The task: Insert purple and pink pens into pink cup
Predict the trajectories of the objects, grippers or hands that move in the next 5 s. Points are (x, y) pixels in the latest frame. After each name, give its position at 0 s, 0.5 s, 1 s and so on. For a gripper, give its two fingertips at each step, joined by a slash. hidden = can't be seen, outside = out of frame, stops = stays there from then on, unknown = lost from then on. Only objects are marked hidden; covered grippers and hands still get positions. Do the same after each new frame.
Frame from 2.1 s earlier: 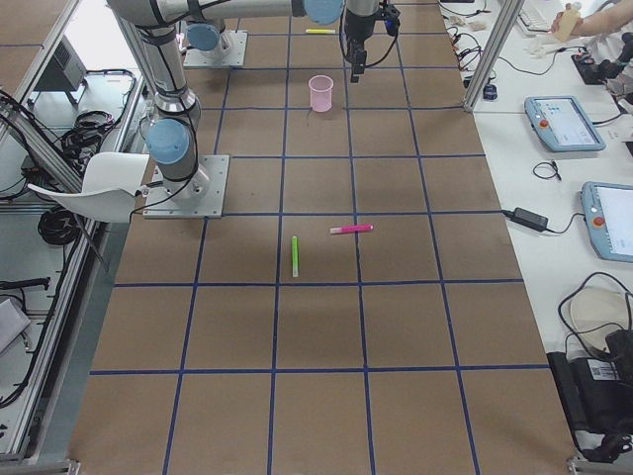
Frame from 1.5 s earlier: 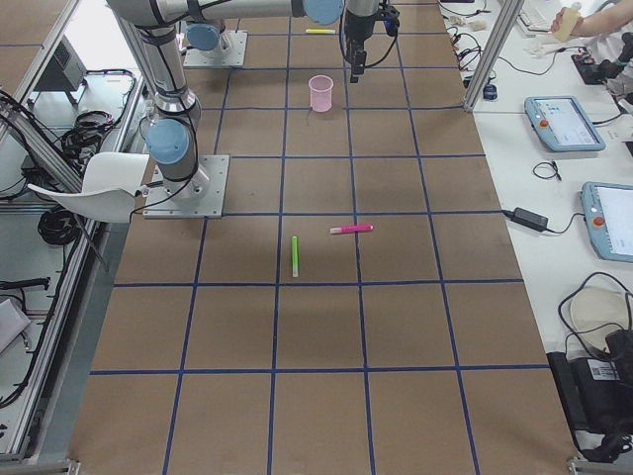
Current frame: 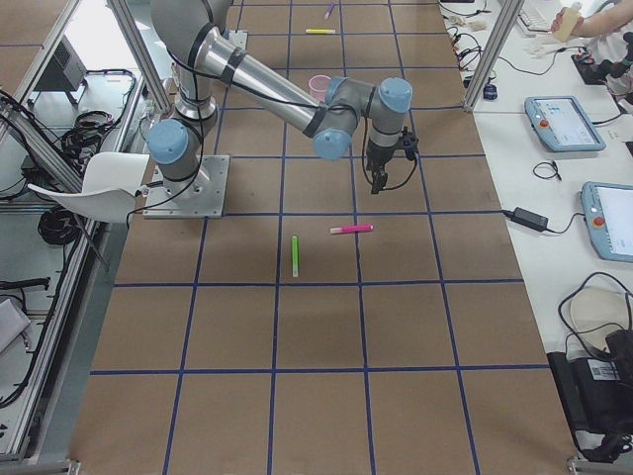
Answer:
pink pen: (351, 230) (351, 230) (351, 230) (351, 230) (359, 208) (368, 186) (365, 145) (350, 87) (340, 63) (336, 68) (332, 74)
right gripper: (375, 194)/(377, 188) (373, 227)/(373, 220) (371, 232)/(371, 225) (369, 235)/(369, 228) (375, 211)/(375, 205) (381, 186)/(381, 182) (375, 143)/(376, 139) (359, 82)/(360, 78) (346, 58)/(348, 54) (343, 61)/(345, 57) (340, 66)/(342, 62)

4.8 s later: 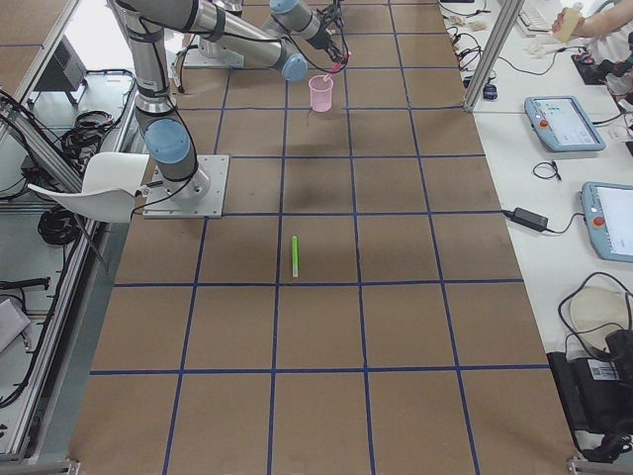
pink pen: (334, 70) (330, 79) (325, 87) (323, 90) stops
purple pen: hidden hidden hidden hidden (348, 31) (340, 49) (331, 67) (326, 76) (322, 83) stops
right gripper: (341, 63)/(343, 59) (338, 71)/(340, 66) (336, 79)/(338, 73) (344, 91)/(346, 84) (350, 98)/(352, 91) (352, 101)/(354, 94) (354, 103)/(355, 96) (351, 104)/(353, 97) (345, 105)/(347, 98) stops
left gripper: outside outside (350, 12)/(354, 12) (351, 18)/(355, 18) (348, 30)/(351, 29) (340, 48)/(343, 46) (332, 66)/(335, 63) (327, 75)/(329, 72) (322, 80)/(325, 77) stops

